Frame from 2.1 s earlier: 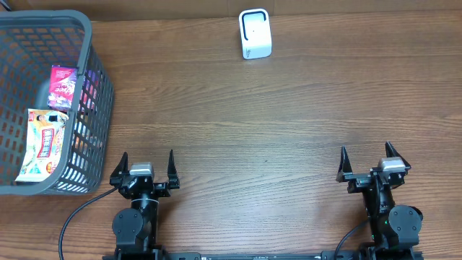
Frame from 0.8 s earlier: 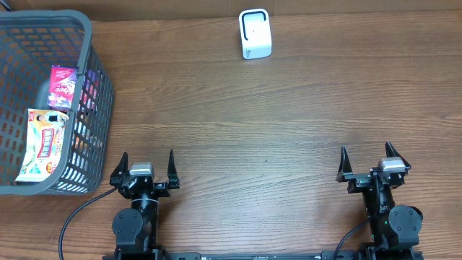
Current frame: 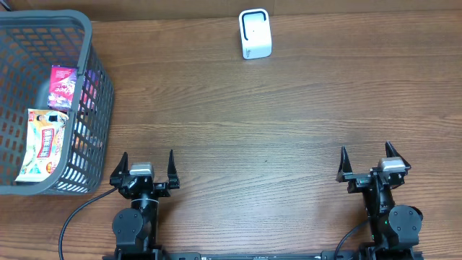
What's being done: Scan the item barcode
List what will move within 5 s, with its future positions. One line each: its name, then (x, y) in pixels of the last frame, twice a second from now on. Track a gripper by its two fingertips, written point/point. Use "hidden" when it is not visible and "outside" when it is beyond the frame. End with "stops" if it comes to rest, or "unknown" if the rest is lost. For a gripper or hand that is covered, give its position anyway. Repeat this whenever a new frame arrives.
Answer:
robot's left gripper: (127, 154)/(166, 151) (131, 153)/(170, 152) (163, 144)/(186, 154) (128, 145)/(167, 147) (89, 84)/(141, 79) outside/(13, 45) outside/(5, 86) (21, 147)/(46, 113) (63, 158)/(85, 128) (75, 150)/(86, 134) (77, 138)/(77, 138)

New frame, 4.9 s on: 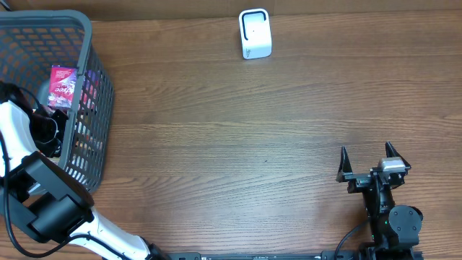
small orange packet: hidden (60, 90) (130, 69) (166, 80) (180, 110) (186, 122) (186, 122) (186, 122) (190, 120) (213, 117) (247, 114)
robot's left gripper: (81, 143)/(81, 143) (37, 87)/(37, 87) (79, 51)/(80, 51) (205, 100)/(205, 100) (198, 115)/(210, 117) (192, 103)/(214, 105) (160, 107)/(193, 97) (181, 123)/(210, 110) (181, 122)/(203, 109) (195, 113)/(196, 113) (245, 111)/(245, 111)

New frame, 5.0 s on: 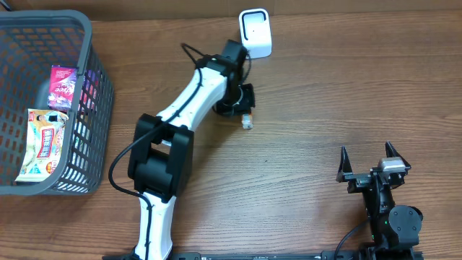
white tube with gold cap: hidden hidden hidden hidden hidden hidden hidden hidden hidden (34, 81) (124, 50)
robot's left gripper: (245, 111)/(245, 111) (231, 90)/(264, 86) (171, 38)/(203, 28) (16, 52)/(50, 19) (1, 120)/(32, 85) (36, 150)/(66, 121) (57, 160)/(84, 138) (78, 157)/(88, 149) (69, 143)/(70, 142) (30, 74)/(30, 74) (125, 43)/(125, 43)

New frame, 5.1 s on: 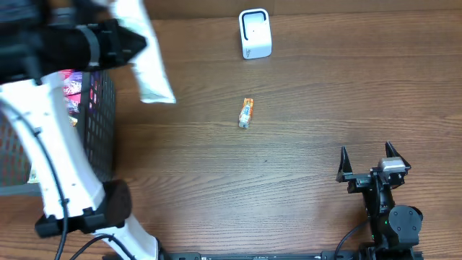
small orange packet: (246, 113) (246, 113) (246, 113) (258, 113) stops
white tube with gold cap: (142, 43) (214, 91) (223, 119) (243, 121) stops
robot's left gripper: (151, 46)/(151, 46) (216, 91)/(217, 91) (225, 119)/(225, 118) (242, 118)/(255, 113) (213, 71)/(234, 62) (129, 36)/(170, 24) (20, 70)/(70, 46) outside/(3, 95) (12, 134)/(46, 107) (35, 151)/(70, 132) (53, 159)/(80, 146)

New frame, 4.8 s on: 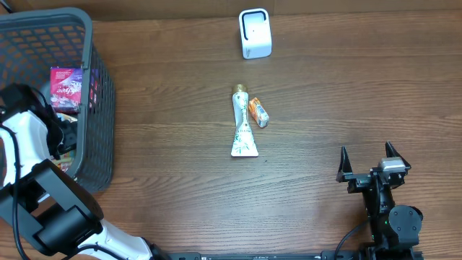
yellow printed pouch: (53, 147) (55, 147) (56, 147) (56, 147) (62, 144) (62, 144) (62, 144) (62, 144) (60, 140) (50, 120) (47, 82)
robot's left gripper: (50, 160)/(80, 146) (54, 157)/(80, 145) (58, 159)/(77, 151) (65, 157)/(65, 157) (52, 126)/(52, 126) (2, 115)/(38, 92) (41, 135)/(72, 114) (60, 153)/(90, 135) (70, 147)/(71, 147) (65, 142)/(65, 142) (17, 70)/(17, 70)

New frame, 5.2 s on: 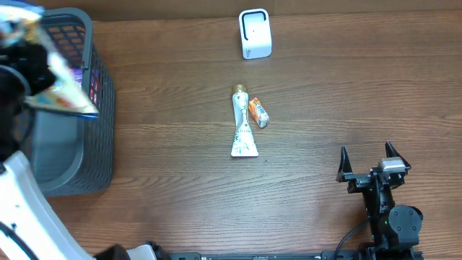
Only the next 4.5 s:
yellow printed pouch: (48, 61) (153, 76) (213, 113) (214, 121) stops
robot's left gripper: (46, 52)/(46, 52) (175, 80)/(175, 80) (214, 109)/(214, 109) (210, 117)/(240, 112) (174, 49)/(209, 43) outside/(25, 53) (30, 109)/(53, 76) (52, 118)/(73, 91) (55, 110)/(79, 86) (70, 110)/(83, 97)

